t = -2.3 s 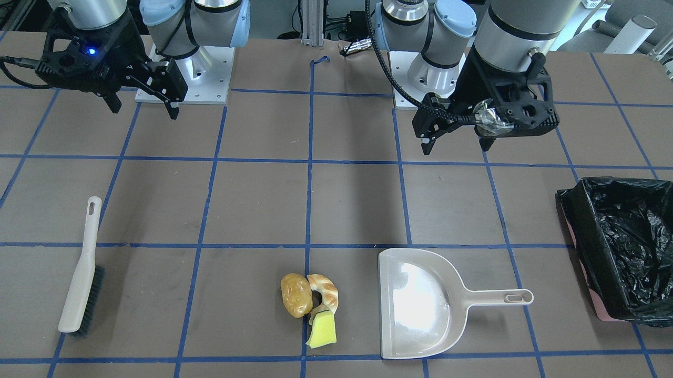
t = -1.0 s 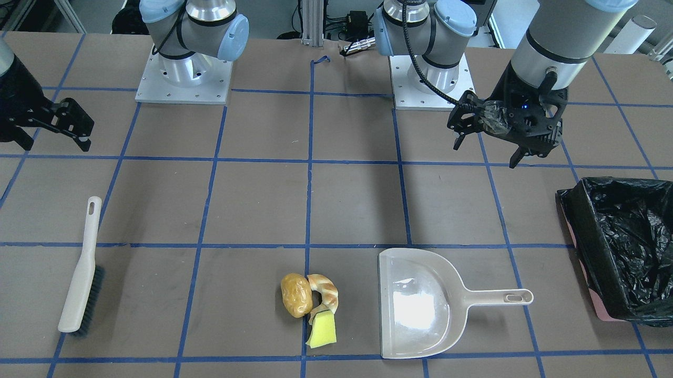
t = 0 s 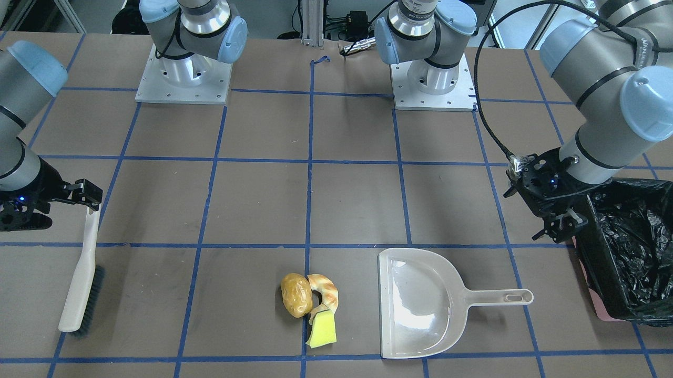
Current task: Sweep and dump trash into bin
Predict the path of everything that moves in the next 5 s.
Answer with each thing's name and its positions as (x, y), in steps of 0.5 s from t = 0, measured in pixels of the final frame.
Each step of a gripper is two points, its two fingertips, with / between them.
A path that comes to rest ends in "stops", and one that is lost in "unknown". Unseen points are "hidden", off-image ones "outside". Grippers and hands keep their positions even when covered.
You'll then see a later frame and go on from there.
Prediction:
white hand brush: (83, 273) (83, 273) (83, 273) (84, 273) (86, 274) (89, 275) (101, 275) (153, 274) (194, 275) (228, 275) (260, 277)
robot's left gripper: (533, 236)/(507, 198) (542, 265)/(526, 223) (536, 299)/(523, 256) (524, 316)/(513, 276) (513, 317)/(503, 277) (506, 317)/(497, 279) (502, 314)/(495, 284) (501, 310)/(496, 286) (500, 309)/(494, 286) stops
robot's right gripper: (96, 206)/(50, 208) (106, 214)/(64, 216) (107, 215)/(68, 214) (108, 216)/(76, 215) (105, 213)/(84, 212) (103, 208)/(91, 208) (116, 210)/(103, 210) (178, 208)/(166, 208) (230, 205)/(219, 204) (258, 208)/(246, 207) (274, 212)/(262, 211)

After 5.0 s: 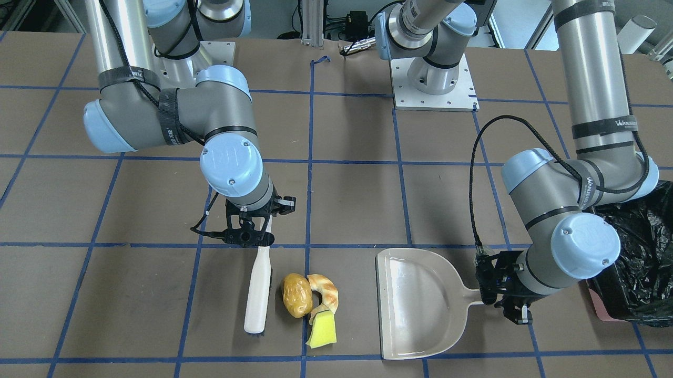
white hand brush: (259, 276) (270, 285) (300, 293) (341, 294) (382, 288) (383, 281) (355, 273) (326, 265) (259, 264) (162, 270) (94, 274)
white dustpan: (432, 302) (431, 300) (431, 298) (430, 297) (430, 298) (432, 297) (435, 295) (438, 294) (472, 279) (531, 254) (586, 232)
brown potato: (297, 295) (299, 295) (324, 297) (363, 293) (401, 282) (419, 276) (422, 273) (426, 270) (458, 255) (516, 229) (553, 212)
curved croissant: (325, 295) (326, 295) (348, 301) (384, 304) (420, 301) (437, 298) (441, 297) (445, 296) (478, 282) (536, 260) (573, 245)
yellow sponge piece: (322, 330) (322, 330) (334, 335) (361, 338) (393, 336) (408, 331) (409, 325) (411, 319) (443, 301) (501, 273) (557, 249)
robot's left gripper: (498, 305)/(494, 290) (496, 304)/(493, 289) (496, 302)/(494, 287) (496, 303)/(493, 288) (495, 303)/(493, 288) (495, 303)/(492, 288) (495, 303)/(493, 288) (502, 303)/(499, 287) (530, 302)/(529, 286) (589, 285)/(587, 270) outside/(672, 235)
robot's right gripper: (273, 211)/(262, 210) (280, 222)/(269, 222) (309, 230)/(298, 229) (352, 230)/(340, 229) (393, 219)/(382, 218) (412, 209)/(400, 208) (401, 188)/(390, 186) (369, 183)/(357, 181) (278, 195)/(265, 193) (179, 200)/(166, 198) (111, 209)/(98, 208)

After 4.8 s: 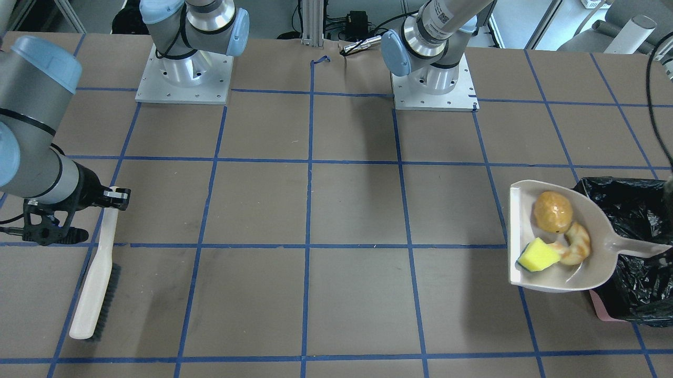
white hand brush: (98, 273) (88, 276) (78, 280) stops
white dustpan: (570, 237) (617, 223) (663, 209) hidden hidden hidden hidden hidden hidden hidden (671, 230)
brown potato: (553, 212) hidden hidden hidden hidden hidden hidden hidden (612, 214) stops
curved croissant: (573, 245) hidden hidden hidden hidden hidden hidden hidden (619, 236) stops
yellow sponge piece: (538, 255) (593, 238) (647, 220) (662, 223) (667, 232) (672, 241) hidden hidden hidden hidden hidden
robot's left gripper: (645, 264)/(642, 249) outside outside outside outside outside outside outside outside outside outside
robot's right gripper: (127, 204)/(114, 203) (100, 213)/(87, 213) (97, 216)/(85, 215) (100, 219)/(88, 219) (103, 225)/(76, 223) (95, 207)/(49, 204) (95, 163)/(45, 154) (154, 151)/(104, 144) (179, 152)/(127, 148) (176, 157)/(123, 153) (171, 158)/(118, 153)

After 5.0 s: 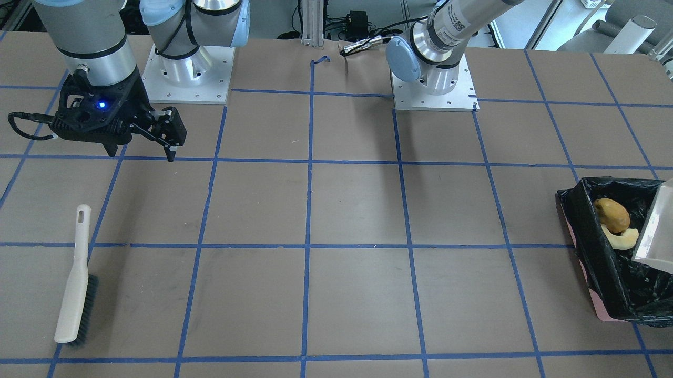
white dustpan: (672, 229) (643, 240) (586, 258) (527, 277) (468, 296) (446, 295) (431, 291) stops
robot's left gripper: outside outside (671, 287)/(665, 268) (586, 298)/(581, 279) (551, 303)/(546, 284) (514, 308)/(512, 292) (501, 304)/(500, 289) stops
robot's right gripper: (171, 158)/(118, 153) (171, 157)/(118, 152) (172, 155)/(118, 150) (171, 155)/(117, 151) (170, 154)/(117, 150) (170, 154)/(116, 149) (189, 149)/(137, 148) (197, 148)/(146, 149) (192, 146)/(141, 145) stops

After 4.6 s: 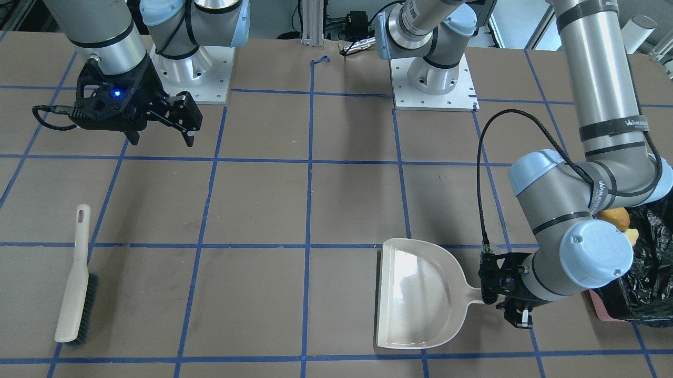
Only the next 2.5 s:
robot's left gripper: (500, 306)/(498, 291) (502, 310)/(499, 284) (511, 317)/(501, 272) (506, 296)/(487, 249) (497, 245)/(462, 204) (497, 171)/(450, 145)

